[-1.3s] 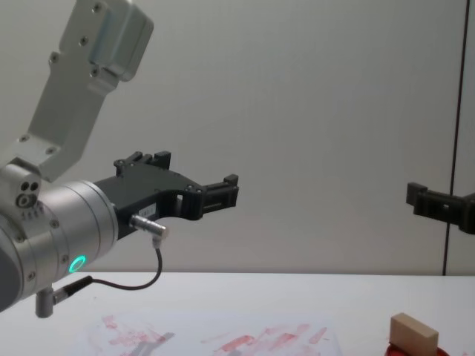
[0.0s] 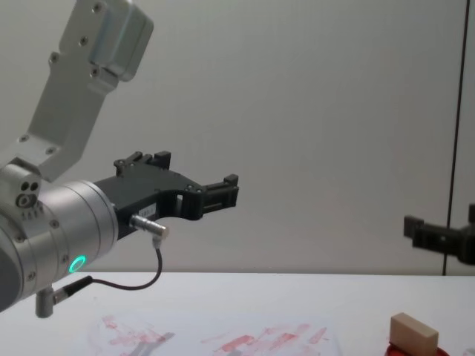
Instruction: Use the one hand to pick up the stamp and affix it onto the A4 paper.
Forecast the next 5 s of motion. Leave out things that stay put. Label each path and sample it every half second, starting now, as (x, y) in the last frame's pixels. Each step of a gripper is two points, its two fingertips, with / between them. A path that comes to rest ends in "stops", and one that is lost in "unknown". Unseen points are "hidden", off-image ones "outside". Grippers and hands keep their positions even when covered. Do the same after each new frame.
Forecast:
wooden block stamp: (413, 335) (413, 335) (413, 335) (413, 335) (413, 335) (391, 325) (363, 313) (342, 317) (329, 347) (326, 355) (328, 342)
right gripper: (410, 225)/(473, 212) (403, 271)/(461, 251) (395, 316)/(450, 290) (399, 331)/(440, 311) (406, 338)/(430, 326) (386, 330)/(406, 319) (358, 317)/(379, 307) (338, 321)/(358, 313) (326, 350)/(345, 346) (323, 355)/(342, 355) (325, 346)/(344, 340)

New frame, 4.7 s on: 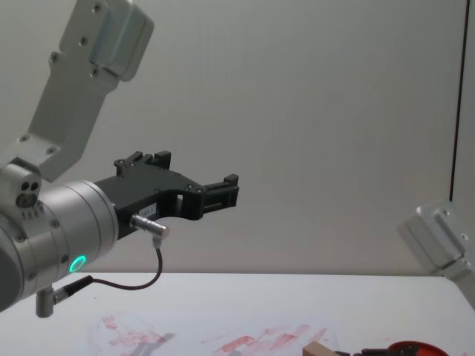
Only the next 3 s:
wooden block stamp: (325, 355) (330, 334) (361, 277) (385, 299) (405, 320) (410, 330) (413, 337)
right gripper: (323, 355)/(341, 355) (326, 340)/(346, 329) (356, 278)/(378, 271) (381, 302)/(401, 294) (399, 323)/(422, 312) (393, 326)/(432, 308) (390, 328)/(438, 305)

